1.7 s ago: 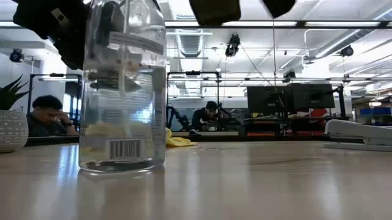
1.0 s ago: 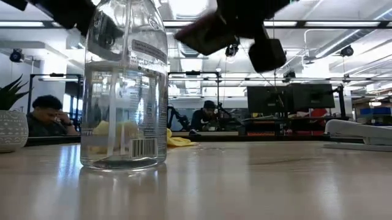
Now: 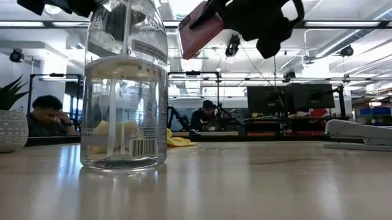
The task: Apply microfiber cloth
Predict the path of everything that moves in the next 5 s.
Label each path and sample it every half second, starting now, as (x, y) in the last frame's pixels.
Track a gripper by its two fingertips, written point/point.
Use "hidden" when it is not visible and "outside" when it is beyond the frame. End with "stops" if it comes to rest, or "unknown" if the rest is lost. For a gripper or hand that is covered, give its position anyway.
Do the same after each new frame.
clear spray bottle: (126, 65) (131, 65) (136, 65) (142, 65) (141, 65) (141, 65) (147, 68) (132, 67) (130, 72) (137, 76) (138, 76)
smartphone in pink case: (201, 29) (201, 30) (201, 31) (201, 32) (201, 30) (190, 16) (191, 13) (193, 25) (201, 58) (215, 83) (234, 85)
left gripper: (135, 6)/(119, 24) (143, 7)/(128, 24) (151, 7)/(137, 24) (159, 7)/(146, 23) (158, 7)/(144, 23) (157, 7)/(144, 23) (159, 9)/(146, 23) (146, 12)/(132, 26) (136, 18)/(120, 32) (120, 56)/(118, 55) (99, 106)/(98, 95)
right gripper: (202, 34)/(190, 28) (202, 35)/(191, 28) (202, 36)/(191, 29) (202, 36)/(192, 29) (202, 34)/(190, 28) (192, 22)/(183, 16) (193, 19)/(183, 13) (196, 31)/(191, 22) (202, 65)/(200, 53) (215, 88)/(213, 77) (233, 87)/(232, 77)

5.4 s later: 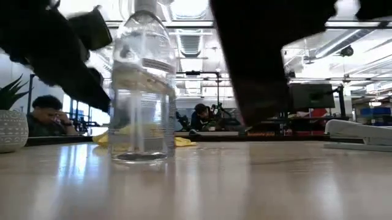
clear spray bottle: (144, 78) (228, 90) (266, 92) stops
smartphone in pink case: (250, 52) (260, 64) (247, 82) (234, 95) (232, 79) (234, 56) (235, 34) (232, 28) (227, 26) (227, 21) (215, 50)
yellow microfiber cloth: (141, 136) (141, 136) (141, 136) (141, 136) (148, 137) (156, 139) (165, 140) (208, 140) (261, 139) (224, 137) (183, 137)
left gripper: (120, 119)/(123, 111) (202, 126)/(204, 119) (192, 127)/(195, 123) (157, 122)/(160, 120) (144, 129)/(152, 123) (136, 138)/(151, 129) (129, 148)/(150, 135) (169, 150)/(187, 138) (221, 149)/(234, 142) (189, 145)/(198, 140) (152, 144)/(160, 139)
right gripper: (252, 52)/(250, 42) (263, 62)/(260, 52) (243, 82)/(243, 73) (229, 97)/(229, 88) (228, 80)/(228, 71) (230, 55)/(230, 46) (232, 31)/(231, 21) (228, 26)/(228, 16) (223, 27)/(223, 17) (223, 20)/(223, 11) (210, 54)/(210, 44)

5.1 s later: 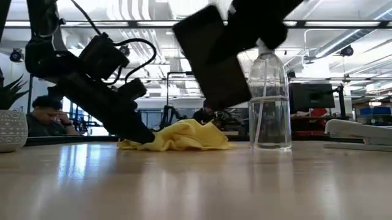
smartphone in pink case: (212, 58) (194, 93) (189, 108) (185, 121) (183, 121) (185, 124) (187, 126) (187, 125) (185, 121) (178, 110) (171, 100)
yellow microfiber cloth: (178, 137) (178, 137) (174, 135) (171, 132) (172, 131) (162, 125) (152, 121) (150, 122) (147, 124) (148, 126) (149, 129)
left gripper: (147, 144)/(155, 139) (149, 142)/(157, 136) (160, 126)/(168, 121) (167, 113)/(176, 110) (162, 119)/(170, 114) (162, 106)/(172, 100) (160, 107)/(171, 98) (160, 114)/(173, 105) (159, 114)/(171, 103) (151, 117)/(165, 107) (144, 119)/(159, 110)
right gripper: (206, 62)/(207, 53) (189, 98)/(189, 89) (188, 115)/(187, 104) (187, 128)/(186, 116) (186, 129)/(186, 117) (187, 132)/(186, 119) (189, 136)/(187, 122) (190, 134)/(187, 121) (186, 130)/(184, 117) (174, 119)/(175, 107) (163, 107)/(166, 97)

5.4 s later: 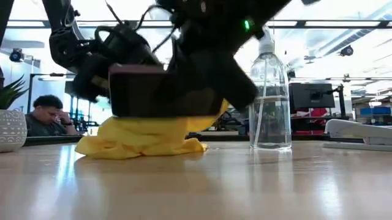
smartphone in pink case: (166, 91) (167, 67) (157, 86) (152, 119) (151, 121) (151, 128) (151, 128) (151, 131) stops
yellow microfiber cloth: (149, 131) (143, 134) (142, 135) (140, 142) (136, 142) (136, 144) (136, 144) (135, 145) (135, 146) (134, 142) (134, 138)
left gripper: (138, 121)/(154, 112) (126, 125)/(144, 116) (115, 119)/(123, 107) (130, 97)/(107, 104) (134, 110)/(113, 116) (132, 116)/(114, 122) (113, 129)/(116, 128) (105, 138)/(122, 131) (110, 139)/(130, 129) (114, 136)/(132, 125) (122, 131)/(137, 120)
right gripper: (153, 98)/(158, 89) (153, 70)/(158, 64) (142, 91)/(148, 82) (147, 123)/(143, 110) (140, 127)/(137, 112) (163, 112)/(155, 101) (156, 121)/(150, 112) (151, 135)/(147, 124) (151, 139)/(147, 126) (153, 127)/(150, 118) (151, 134)/(151, 122)

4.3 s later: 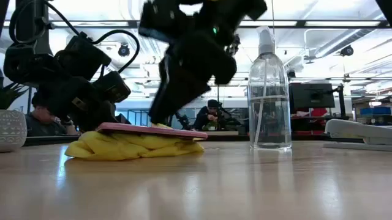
smartphone in pink case: (151, 131) (151, 132) (151, 130) (152, 121) (158, 129) (159, 130) (163, 134) (165, 134) (163, 140) (161, 147) (165, 150)
yellow microfiber cloth: (135, 144) (134, 139) (133, 134) (132, 127) (132, 126) (132, 125) (138, 123) (137, 126) (135, 130) (135, 133) (138, 126)
left gripper: (110, 138)/(130, 127) (119, 133)/(135, 122) (125, 126)/(139, 115) (123, 117)/(138, 107) (127, 117)/(142, 105) (129, 117)/(143, 105) (137, 116)/(151, 105) (134, 121)/(149, 109) (135, 127)/(144, 115) (140, 129)/(142, 118) (149, 115)/(150, 104)
right gripper: (153, 124)/(150, 116) (152, 131)/(151, 121) (152, 135)/(152, 123) (159, 133)/(154, 119) (170, 139)/(164, 123) (179, 129)/(172, 108) (179, 132)/(173, 111) (179, 131)/(175, 115) (187, 136)/(182, 123) (199, 141)/(190, 129) (202, 126)/(194, 116)

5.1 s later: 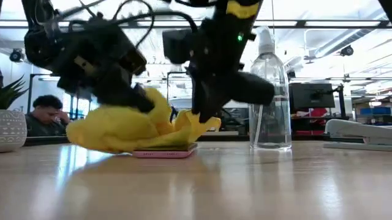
smartphone in pink case: (166, 151) (166, 151) (171, 151) (176, 152) (171, 153) (166, 153) (166, 153) (167, 153) (164, 154) (160, 155) (164, 153)
yellow microfiber cloth: (138, 125) (136, 128) (139, 130) (142, 131) (156, 132) (170, 134) (170, 136) (170, 139) (170, 140) (170, 140) (167, 137)
left gripper: (151, 112)/(152, 101) (181, 101)/(162, 111) (155, 124)/(147, 122) (129, 147)/(132, 133) (129, 119)/(122, 110) (147, 93)/(130, 94) (164, 137)/(149, 129) (169, 149)/(154, 139) (167, 150)/(152, 139) stops
right gripper: (202, 123)/(195, 114) (188, 123)/(183, 120) (193, 129)/(185, 124) (199, 134)/(188, 129) (188, 130)/(178, 125) (170, 126)/(166, 122) (163, 130)/(158, 125) (160, 138)/(154, 131) (158, 140)/(152, 133) (156, 139)/(150, 133) (162, 141)/(157, 136)

